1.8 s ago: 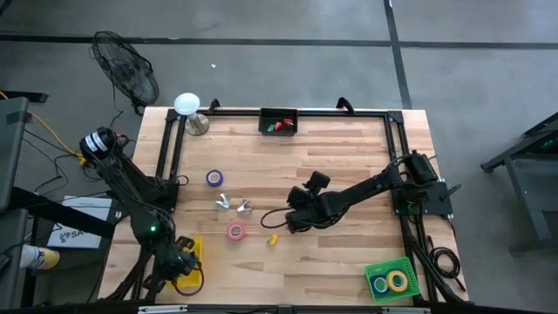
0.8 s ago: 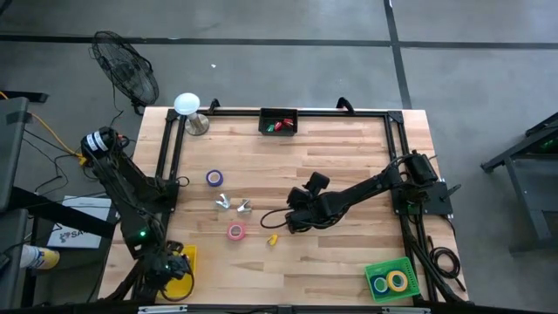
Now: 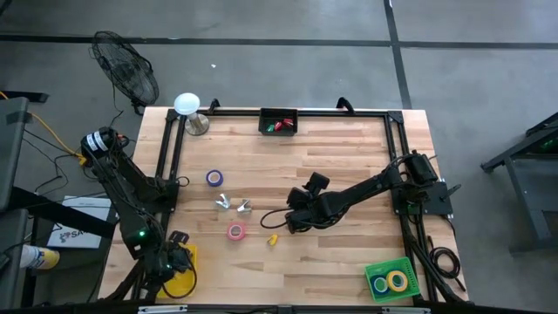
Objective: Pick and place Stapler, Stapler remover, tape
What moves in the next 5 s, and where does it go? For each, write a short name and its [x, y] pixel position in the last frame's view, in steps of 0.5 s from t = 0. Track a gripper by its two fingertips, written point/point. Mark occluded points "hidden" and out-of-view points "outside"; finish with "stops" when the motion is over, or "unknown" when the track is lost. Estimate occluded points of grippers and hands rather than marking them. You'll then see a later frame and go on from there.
robot's left gripper: [179, 265]/[172, 277] [177, 250]/[171, 266] [184, 243]/[176, 264] [186, 239]/[179, 260] [206, 189]/[205, 209] [211, 176]/[209, 195] [216, 177]/[211, 194] [215, 175]/[211, 191] [215, 183]/[213, 192] [217, 185]/[216, 187] [241, 181]/[240, 183]

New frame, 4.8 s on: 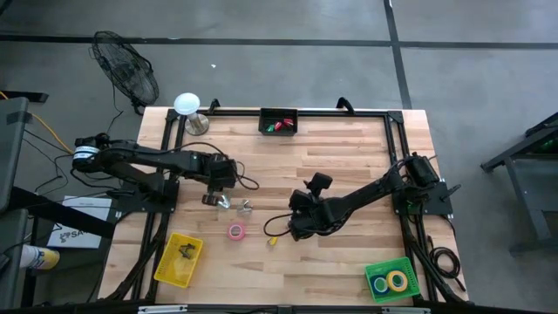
robot's left gripper: [226, 181]/[225, 183] [257, 193]/[256, 196] [258, 201]/[256, 203] [258, 202]/[256, 204] [257, 204]/[255, 206] [258, 202]/[255, 205] [265, 190]/[259, 200] [265, 175]/[259, 189] [260, 174]/[254, 188] stops
robot's right gripper: [299, 189]/[304, 180] [297, 180]/[303, 172] [286, 188]/[291, 180] [268, 198]/[273, 188] [264, 194]/[267, 184] [265, 189]/[265, 188] [265, 189]/[266, 187] [285, 191]/[285, 189] [337, 226]/[338, 225] [371, 255]/[372, 254] [384, 265]/[384, 263]

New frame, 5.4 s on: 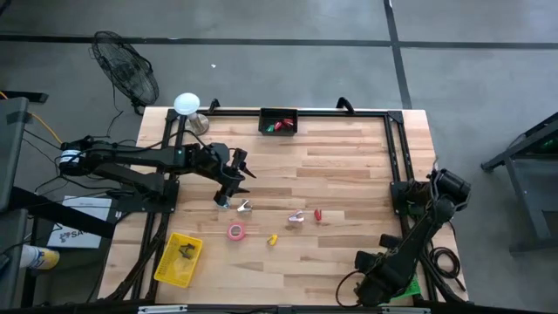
robot's right gripper: [386, 267]/[386, 265] [386, 275]/[386, 273] [390, 280]/[390, 274] [391, 277]/[394, 264] [359, 243]/[365, 233] [322, 225]/[330, 218] [318, 218]/[328, 213] [314, 214]/[328, 209] [315, 216]/[324, 212] [316, 214]/[321, 213] [325, 210]/[327, 209]

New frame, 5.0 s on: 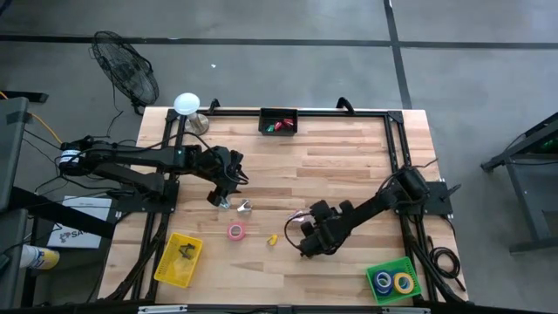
robot's right gripper: [325, 210]/[327, 209] [311, 175]/[312, 173] [290, 134]/[291, 132] [286, 124]/[286, 121] [289, 119]/[290, 115] [287, 124]/[289, 115] [288, 131]/[290, 119] [288, 163]/[286, 150] [290, 198]/[286, 184] [290, 212]/[285, 197] [293, 223]/[287, 207]

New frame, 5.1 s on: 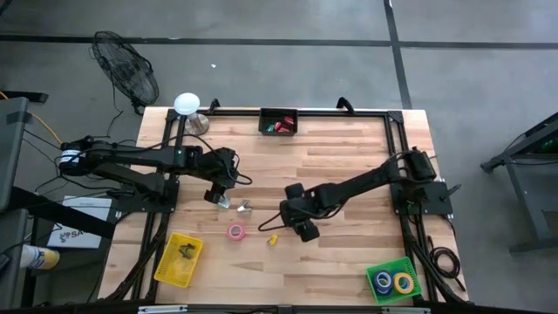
pink staple remover: hidden hidden hidden hidden hidden hidden [276, 184] [262, 179] [260, 175] stops
robot's left gripper: [239, 173]/[234, 185] [238, 172]/[234, 185] [238, 172]/[234, 185] [238, 172]/[234, 185] [238, 172]/[234, 185] [247, 174]/[242, 187] [259, 174]/[253, 187] [262, 172]/[257, 186] [264, 169]/[259, 184] [263, 170]/[259, 183] [262, 172]/[260, 177]
robot's right gripper: [294, 225]/[289, 208] [302, 224]/[297, 209] [301, 223]/[297, 209] [302, 222]/[299, 211] [301, 218]/[300, 214] [297, 202]/[296, 198] [281, 186]/[282, 182] [266, 181]/[267, 177] [265, 177]/[266, 172] stops

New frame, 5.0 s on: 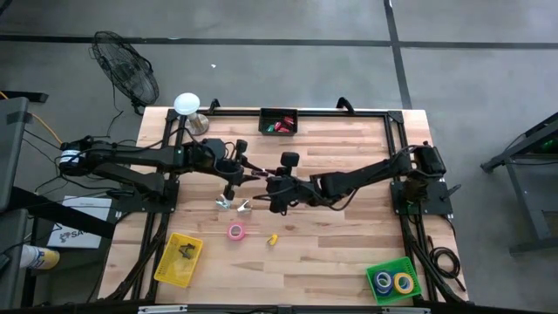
pink staple remover: [260, 174] [259, 175] [250, 182] hidden hidden hidden hidden [183, 270] stops
robot's left gripper: [262, 172]/[260, 177] [261, 172]/[260, 177] [257, 173]/[255, 178] [230, 196]/[226, 201] [201, 226]/[197, 231] [184, 249]/[181, 255] [181, 255]/[178, 262] [183, 249]/[175, 264] [189, 234]/[181, 249] [209, 209]/[205, 225] [215, 210]/[213, 226]
robot's right gripper: [264, 176]/[265, 171] [264, 176]/[265, 172] [266, 177]/[270, 164] [277, 178]/[282, 166] [277, 184]/[281, 171] [277, 185]/[280, 173] [277, 193]/[279, 180] [286, 211]/[284, 198] [286, 226]/[280, 215] [278, 238]/[271, 228] [276, 243]/[269, 233]

